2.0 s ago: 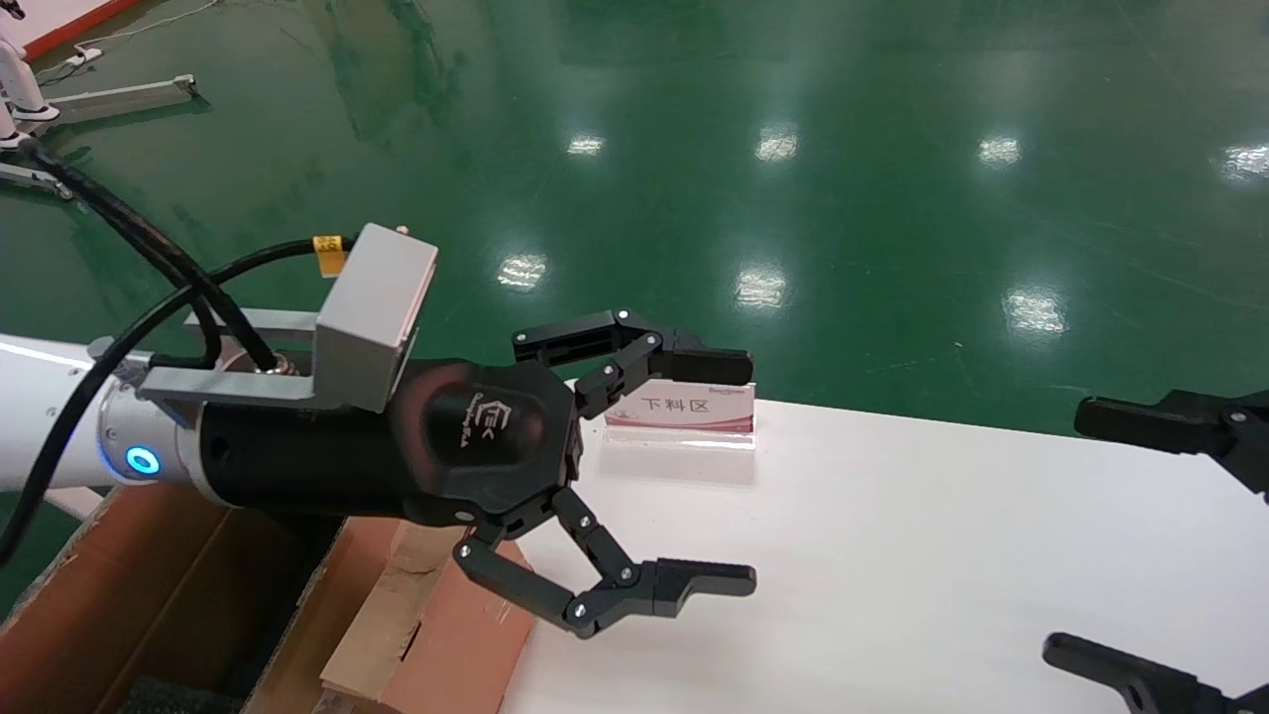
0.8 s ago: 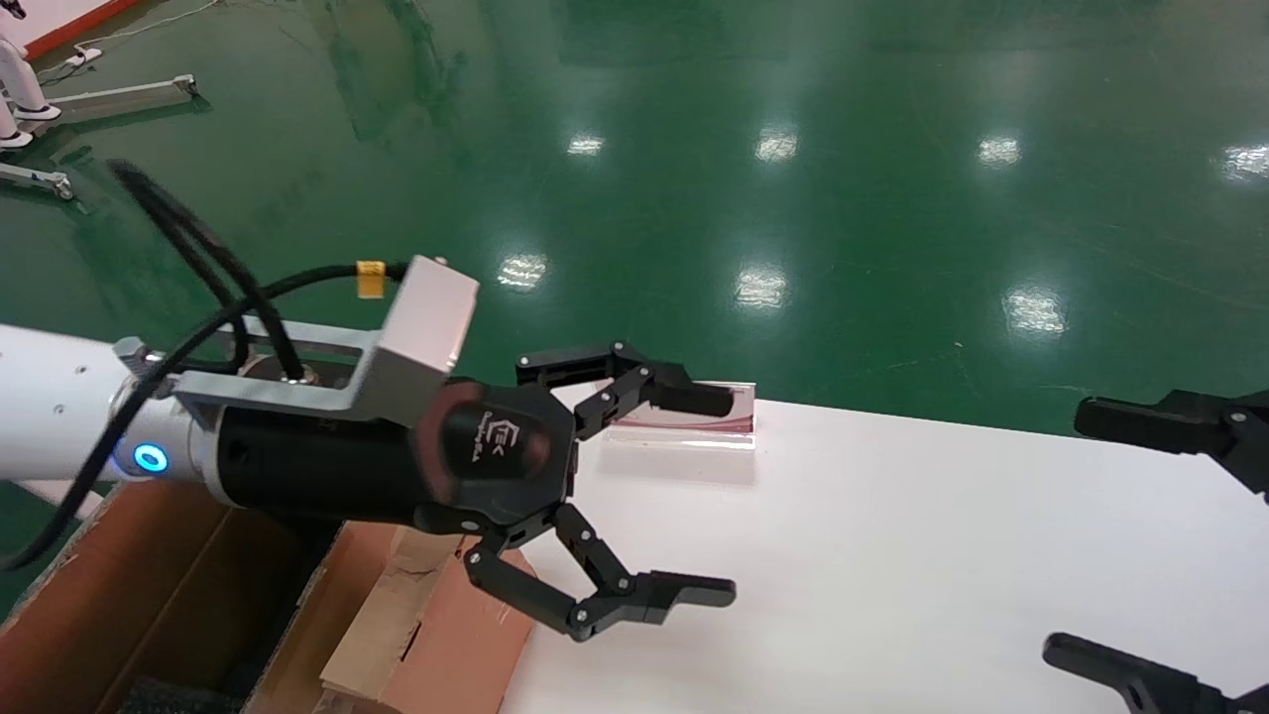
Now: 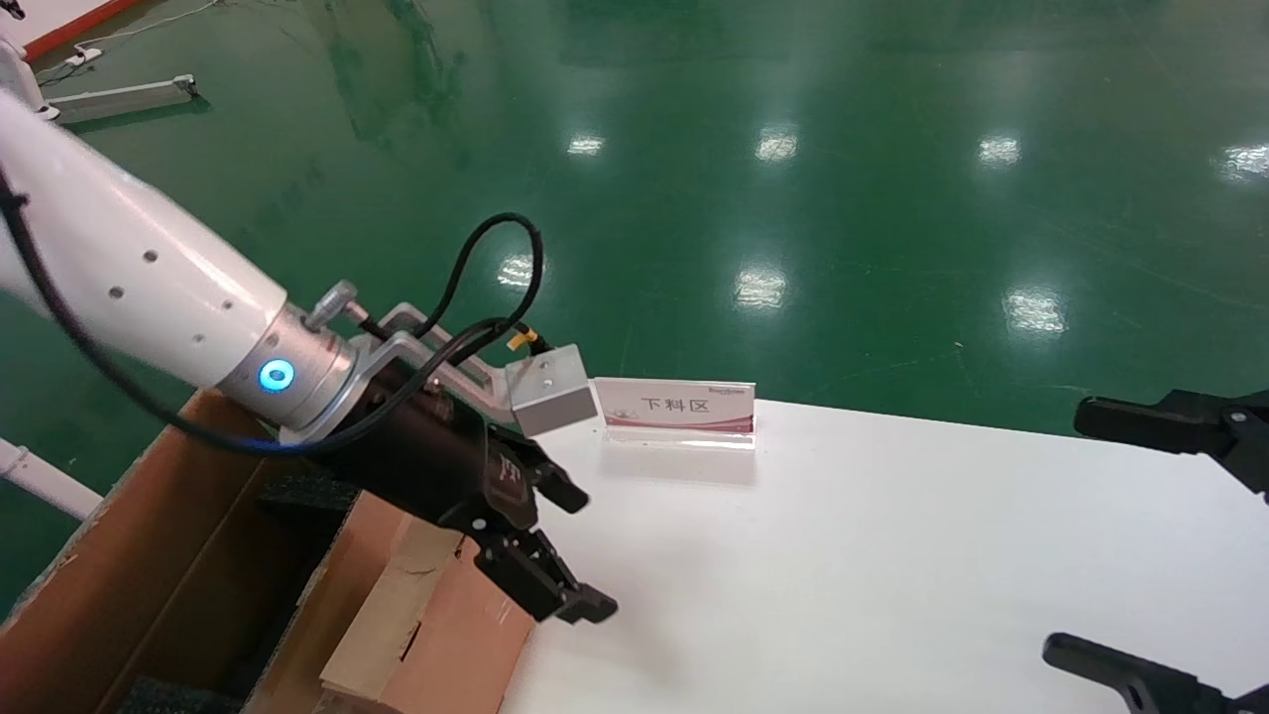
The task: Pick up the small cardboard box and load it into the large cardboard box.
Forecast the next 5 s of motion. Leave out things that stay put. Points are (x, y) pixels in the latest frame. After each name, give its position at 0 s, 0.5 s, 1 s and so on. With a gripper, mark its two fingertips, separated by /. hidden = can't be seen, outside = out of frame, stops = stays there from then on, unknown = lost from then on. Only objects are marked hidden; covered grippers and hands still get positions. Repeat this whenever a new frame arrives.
small cardboard box: (436, 615) (436, 615) (436, 615) (436, 615) (436, 615) (436, 615) (436, 615) (437, 612) (438, 604) (412, 530) (352, 362)
robot's left gripper: (599, 600)/(586, 511) (523, 537)/(484, 468) (468, 558)/(416, 493) (453, 610)/(399, 547) (445, 637)/(391, 575) (443, 648)/(389, 586) (442, 651)/(389, 589) (441, 649)/(391, 592) (435, 642)/(402, 604) (451, 588)/(430, 565) (391, 390)/(374, 375)
robot's right gripper: (1057, 650)/(1080, 412) (1057, 650)/(1079, 412) (1057, 650)/(1080, 412) (1057, 650)/(1080, 412) (1057, 650)/(1079, 412) (1057, 650)/(1080, 412) (1057, 650)/(1080, 411) (1051, 640)/(1073, 416) (1030, 600)/(1049, 436) (1014, 546)/(1024, 472) (1013, 513)/(1015, 500)

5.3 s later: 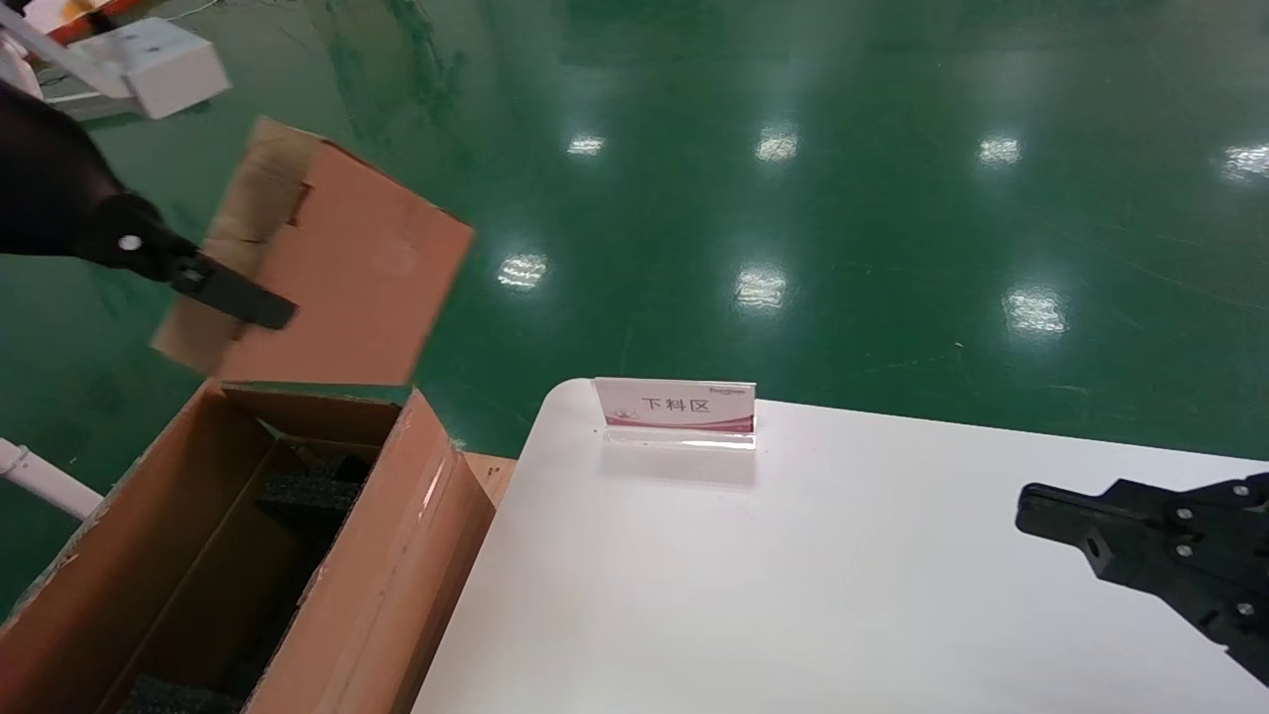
small cardboard box: (315, 262) (143, 353) (69, 498) (109, 553) (141, 565) (153, 573) (148, 572) (143, 571) (139, 569) (154, 566) (166, 564)
robot's left gripper: (296, 330)/(277, 314) (128, 407)/(106, 391) (27, 530)/(1, 516) (69, 581)/(47, 571) (120, 589)/(101, 582) (135, 594)/(117, 587) (111, 589)/(91, 582) (93, 584)/(72, 577) (97, 582)/(77, 575) (119, 574)/(102, 568) (142, 573)/(128, 568)
robot's right gripper: (1013, 512)/(1015, 501) (1013, 517)/(1016, 497) (1016, 554)/(1027, 466) (1035, 611)/(1055, 430) (1055, 645)/(1077, 413) stops

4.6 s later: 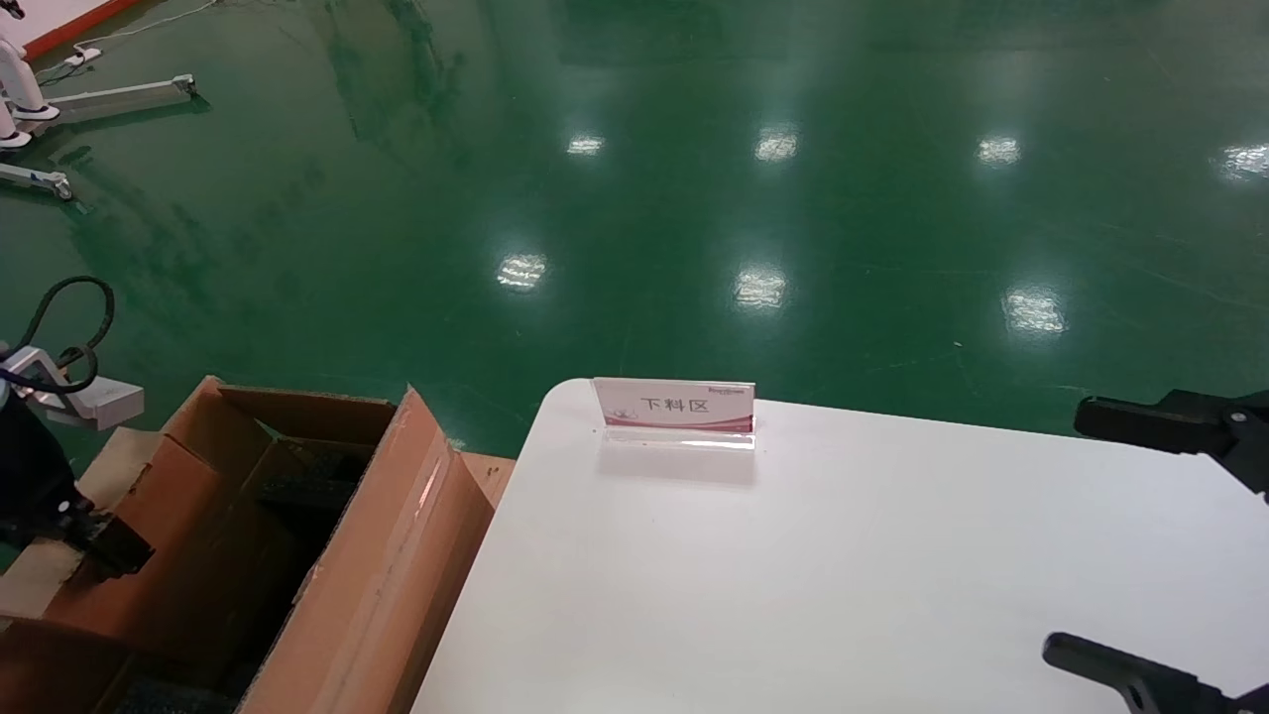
small cardboard box: (157, 565) (169, 563) (177, 565) (203, 586) (230, 606) (246, 620) stops
robot's left gripper: (125, 572)/(109, 566) (144, 575)/(130, 570) (146, 582)/(132, 577) (148, 585)/(130, 578) (155, 587)/(119, 573) (169, 582)/(110, 558) (215, 532)/(160, 497) (278, 491)/(251, 442) (317, 485)/(301, 427) (386, 494)/(374, 434) (465, 509)/(458, 444)

